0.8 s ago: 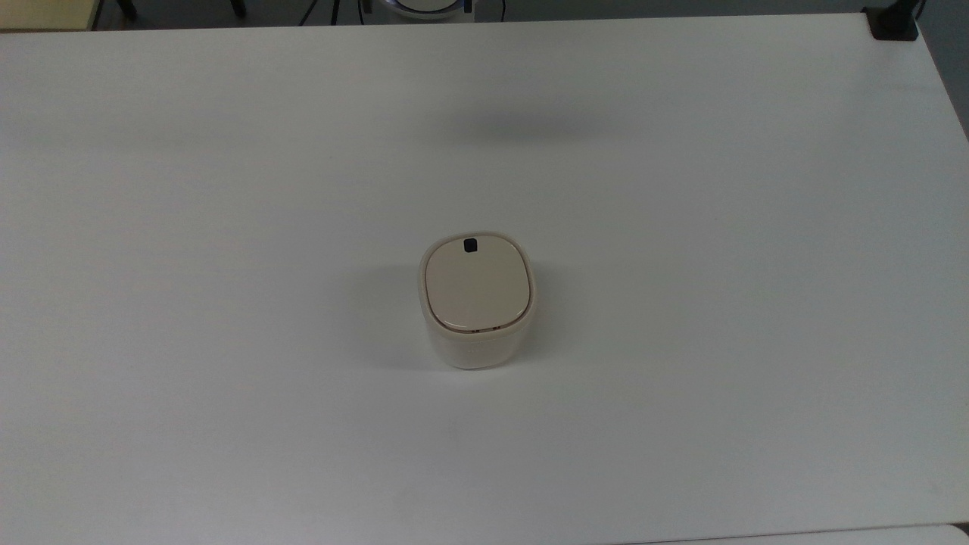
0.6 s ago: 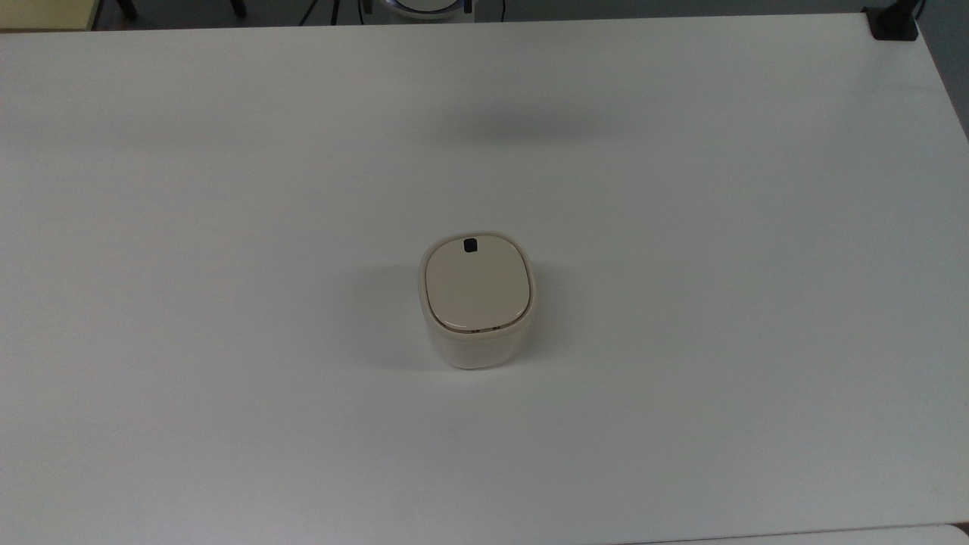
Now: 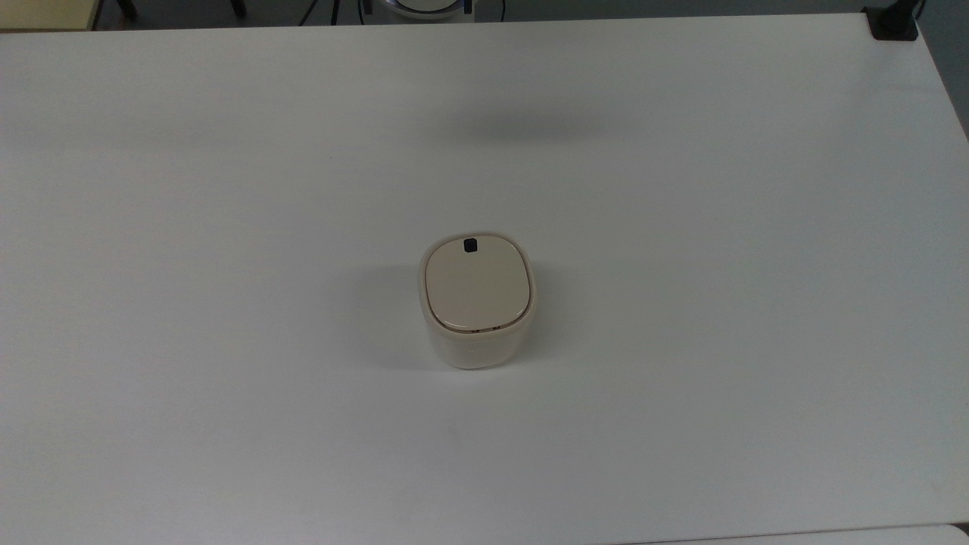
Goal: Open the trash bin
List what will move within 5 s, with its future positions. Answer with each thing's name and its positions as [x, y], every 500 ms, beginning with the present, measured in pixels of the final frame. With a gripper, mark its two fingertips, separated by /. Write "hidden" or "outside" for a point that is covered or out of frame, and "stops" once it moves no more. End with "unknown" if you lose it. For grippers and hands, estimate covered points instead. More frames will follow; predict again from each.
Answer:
black robot gripper: [368, 11]/[468, 11] [368, 11]/[468, 11] [369, 11]/[469, 11] [371, 12]/[471, 12] [373, 12]/[471, 12] [380, 19]/[466, 19] [422, 93]/[465, 96] [449, 174]/[459, 175] [463, 230]/[471, 231] [473, 262]/[480, 263] [464, 244]/[479, 247]

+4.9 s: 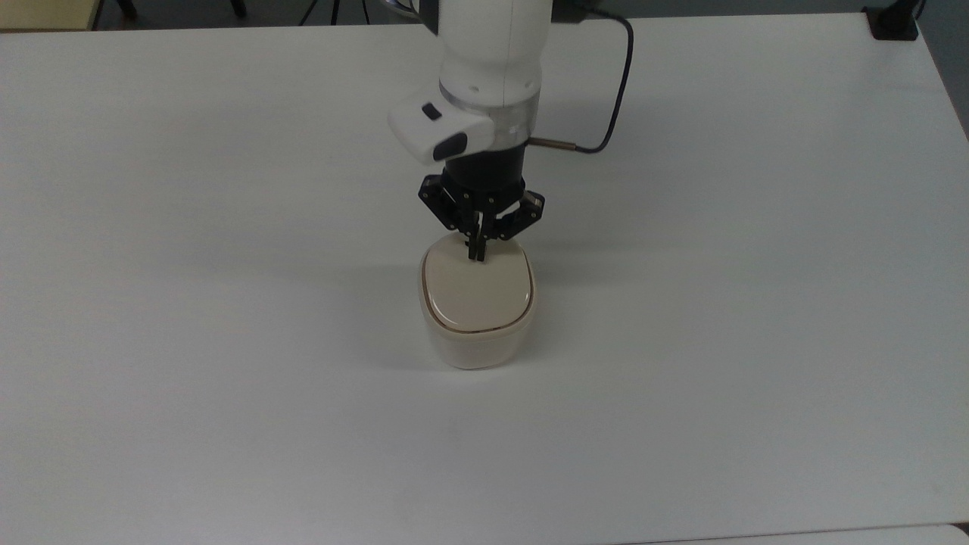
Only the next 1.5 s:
black robot gripper: [472, 259]/[480, 260] [409, 141]/[470, 156] [380, 36]/[471, 56] [347, 20]/[446, 30]

